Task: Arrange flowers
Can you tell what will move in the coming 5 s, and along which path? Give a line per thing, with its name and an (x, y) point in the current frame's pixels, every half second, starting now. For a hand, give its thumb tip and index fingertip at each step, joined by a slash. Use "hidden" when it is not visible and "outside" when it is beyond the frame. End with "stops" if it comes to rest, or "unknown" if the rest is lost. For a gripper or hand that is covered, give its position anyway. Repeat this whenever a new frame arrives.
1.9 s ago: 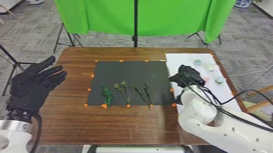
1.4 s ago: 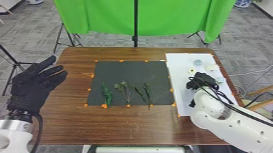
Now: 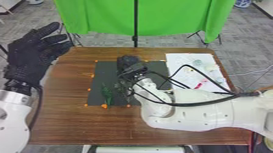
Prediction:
left black-gloved robot hand: (58, 25)/(66, 37) (59, 18)/(68, 31) (63, 13)/(71, 27) (77, 13)/(84, 26) (76, 12)/(83, 25) (43, 9)/(54, 24) (44, 32)/(54, 45) (45, 45)/(55, 57) (46, 45)/(56, 56) stops
right black-gloved robot hand: (121, 72)/(120, 68) (106, 80)/(104, 76) (101, 87)/(99, 83) (101, 91)/(99, 88) (100, 92)/(99, 86) (92, 88)/(93, 81) (132, 67)/(136, 59) (174, 59)/(181, 52) (198, 76)/(206, 71) (200, 84)/(205, 79) (199, 79)/(202, 75)

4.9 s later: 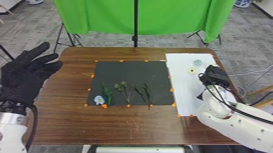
left black-gloved robot hand: (48, 44)/(58, 55) (48, 41)/(58, 52) (52, 29)/(62, 42) (55, 14)/(66, 28) (56, 10)/(67, 25) (57, 9)/(68, 24) (58, 11)/(68, 26) (54, 15)/(64, 29) (45, 29)/(55, 42) (38, 44)/(49, 55) (39, 49)/(50, 59)
right black-gloved robot hand: (203, 81)/(206, 77) (183, 69)/(187, 65) (140, 64)/(141, 59) (111, 68)/(111, 64) (105, 73)/(104, 68) (103, 77)/(103, 73) (103, 79)/(104, 73) (102, 79)/(104, 71) (113, 70)/(118, 61) (149, 60)/(157, 52) (191, 68)/(201, 63)

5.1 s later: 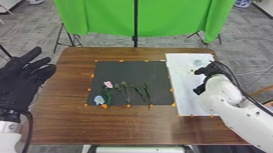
pale blue rose: hidden hidden hidden hidden hidden (122, 70) (119, 77) hidden hidden hidden (123, 85)
left black-gloved robot hand: (40, 49)/(50, 59) (42, 51)/(52, 61) (43, 49)/(52, 60) (38, 53)/(49, 63) (34, 56)/(45, 66) (33, 54)/(44, 64) (34, 50)/(45, 60) (36, 50)/(46, 60) (38, 49)/(48, 59) (38, 50)/(49, 59) (39, 51)/(49, 61)
right black-gloved robot hand: (195, 73)/(206, 68) (211, 76)/(221, 71) (215, 82)/(220, 79) (214, 80)/(218, 76) (186, 70)/(189, 66) (141, 68)/(142, 64) (119, 79)/(119, 74) (119, 83)/(119, 79) (119, 84)/(119, 80) (119, 84)/(119, 79) (115, 76)/(117, 68)

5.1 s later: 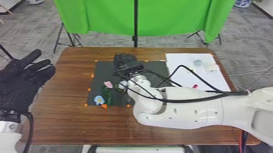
left black-gloved robot hand: (39, 52)/(49, 62) (40, 55)/(50, 65) (41, 55)/(52, 65) (43, 56)/(53, 65) (43, 56)/(53, 65) (44, 56)/(54, 65) (45, 56)/(55, 65) (45, 56)/(55, 65) (45, 56)/(54, 65) (44, 55)/(54, 65) (44, 52)/(54, 62)
right black-gloved robot hand: (114, 74)/(116, 65) (157, 53)/(165, 45) (187, 74)/(193, 68) (187, 78)/(192, 71) (186, 76)/(191, 71) (186, 75)/(190, 71) (186, 75)/(190, 70) (182, 73)/(186, 69) (174, 69)/(177, 65) (165, 65)/(167, 60) (142, 68)/(142, 64)

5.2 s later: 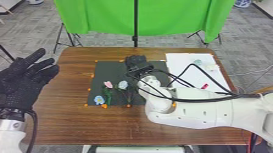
left black-gloved robot hand: (44, 51)/(54, 60) (44, 49)/(54, 59) (46, 48)/(55, 59) (48, 49)/(57, 59) (49, 50)/(58, 60) (49, 51)/(58, 61) (50, 51)/(59, 61) (52, 51)/(60, 61) (50, 54)/(59, 63) (49, 56)/(58, 65) (49, 57)/(58, 66)
right black-gloved robot hand: (128, 72)/(128, 68) (130, 79)/(130, 75) (129, 83)/(129, 79) (129, 83)/(128, 78) (128, 81)/(128, 77) (130, 80)/(130, 75) (131, 80)/(132, 75) (130, 81)/(131, 76) (139, 68)/(142, 61) (173, 55)/(179, 48) (204, 62)/(210, 57)

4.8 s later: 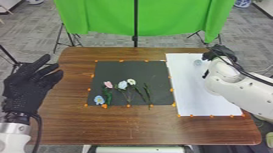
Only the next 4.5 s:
cream ruffled flower: hidden hidden hidden hidden (160, 54) (142, 67) (142, 74) (141, 77) (141, 78) (141, 79)
right black-gloved robot hand: (203, 58)/(209, 54) (206, 67)/(211, 62) (210, 76)/(213, 70) (202, 66)/(206, 62) (160, 57)/(161, 52) (142, 69)/(142, 65) (140, 76)/(140, 71) (139, 77)/(140, 71) (139, 74)/(140, 66) (138, 71)/(141, 62)

